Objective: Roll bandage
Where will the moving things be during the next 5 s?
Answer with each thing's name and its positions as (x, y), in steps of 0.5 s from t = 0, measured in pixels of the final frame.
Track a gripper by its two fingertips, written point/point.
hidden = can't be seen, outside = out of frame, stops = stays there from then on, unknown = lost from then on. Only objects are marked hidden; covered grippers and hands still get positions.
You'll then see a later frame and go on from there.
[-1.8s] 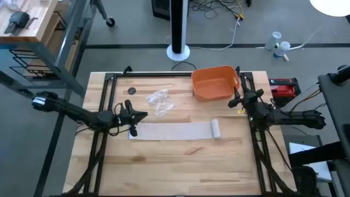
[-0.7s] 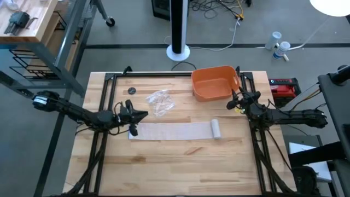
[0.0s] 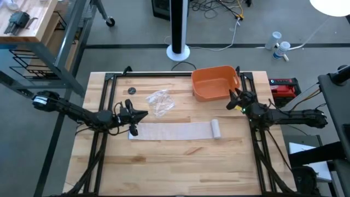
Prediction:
robot's right gripper: (229, 91)/(234, 89) (219, 103)/(221, 98) (219, 113)/(218, 107) (207, 115)/(206, 109) (190, 120)/(190, 113) (206, 114)/(209, 109) (225, 118)/(229, 115) (225, 121)/(225, 121) (221, 126)/(221, 126) (217, 127)/(217, 127) (214, 128)/(214, 128)

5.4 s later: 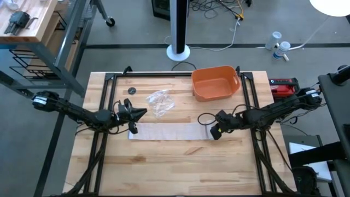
robot's left gripper: (147, 110)/(147, 111) (147, 110)/(147, 111) (147, 110)/(147, 111) (147, 110)/(147, 111) (145, 108)/(145, 109) (144, 108)/(145, 108) (146, 111)/(146, 112) (148, 124)/(148, 125) (141, 131)/(141, 131) (139, 134)/(139, 134) (137, 137)/(137, 137)
robot's right gripper: (212, 128)/(212, 128) (212, 126)/(212, 126) (222, 125)/(222, 125) (221, 131)/(221, 131) (217, 131)/(217, 131) (215, 131)/(215, 131) (213, 131)/(213, 131) (212, 130)/(212, 130) (212, 130)/(212, 130) (217, 129)/(217, 129) (214, 126)/(214, 126)

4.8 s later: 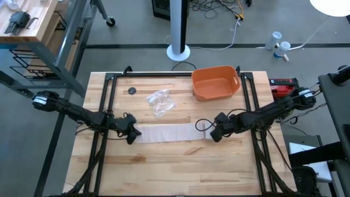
white bandage: (171, 132) (168, 134) (167, 132) (168, 132) (167, 132) (166, 132) (164, 133) (164, 133) (163, 134) stops
robot's left gripper: (139, 135)/(139, 135) (135, 136)/(135, 136) (133, 131)/(133, 131) (133, 130)/(133, 130) (133, 130)/(133, 130) (133, 131)/(133, 131) (132, 135)/(132, 135) stops
robot's right gripper: (217, 129)/(217, 129) (209, 128)/(209, 128) (208, 131)/(208, 131) (216, 129)/(216, 129) (210, 132)/(210, 132) (208, 131)/(208, 131) (213, 130)/(213, 130) (211, 131)/(211, 131) (209, 131)/(209, 131) (206, 132)/(206, 132) (202, 131)/(202, 131)

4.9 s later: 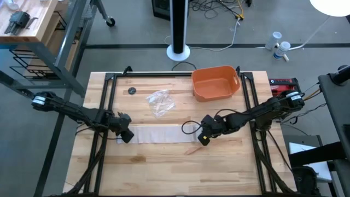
robot's left gripper: (129, 135)/(129, 135) (129, 135)/(129, 135) (127, 138)/(127, 138) (130, 137)/(130, 137) (139, 124)/(139, 124) stops
robot's right gripper: (203, 132)/(203, 132) (200, 131)/(200, 131) (195, 132)/(195, 132) (201, 126)/(201, 126) (198, 131)/(198, 131) (191, 132)/(191, 132) (197, 127)/(197, 127) (201, 127)/(201, 127) (203, 126)/(203, 126) (214, 127)/(214, 127) (209, 129)/(209, 129)

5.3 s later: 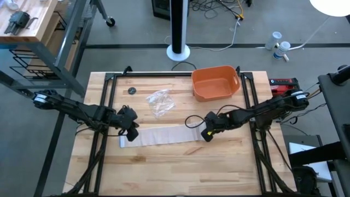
robot's right gripper: (206, 129)/(206, 129) (205, 129)/(205, 129) (204, 129)/(204, 129) (200, 131)/(200, 131) (197, 131)/(197, 131) (202, 130)/(202, 130) (198, 132)/(198, 132) (195, 131)/(195, 131) (192, 132)/(192, 132) (201, 131)/(201, 131) (198, 130)/(198, 130)

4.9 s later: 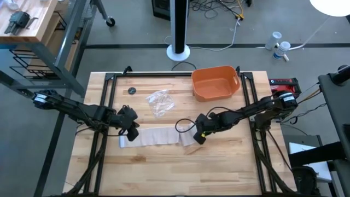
white bandage: (161, 136) (161, 136) (161, 136) (160, 136) (160, 136) (160, 135) (163, 133) (162, 134) (161, 134) (164, 133) (168, 133)
robot's left gripper: (139, 126)/(139, 126) (140, 126)/(140, 126) (158, 121)/(158, 121) (169, 115)/(170, 119) (174, 117)/(175, 121) (173, 118)/(174, 121) (177, 124)/(177, 127) (181, 118)/(182, 126) (181, 119)/(182, 126) (182, 117)/(182, 118) (183, 119)/(183, 120)
robot's right gripper: (199, 130)/(199, 130) (197, 129)/(197, 129) (206, 127)/(206, 126) (200, 137)/(204, 132) (196, 139)/(201, 133) (196, 133)/(197, 132) (201, 121)/(202, 119) (198, 122)/(199, 120) (193, 123)/(194, 121) (192, 125)/(193, 119) (202, 122)/(206, 112)

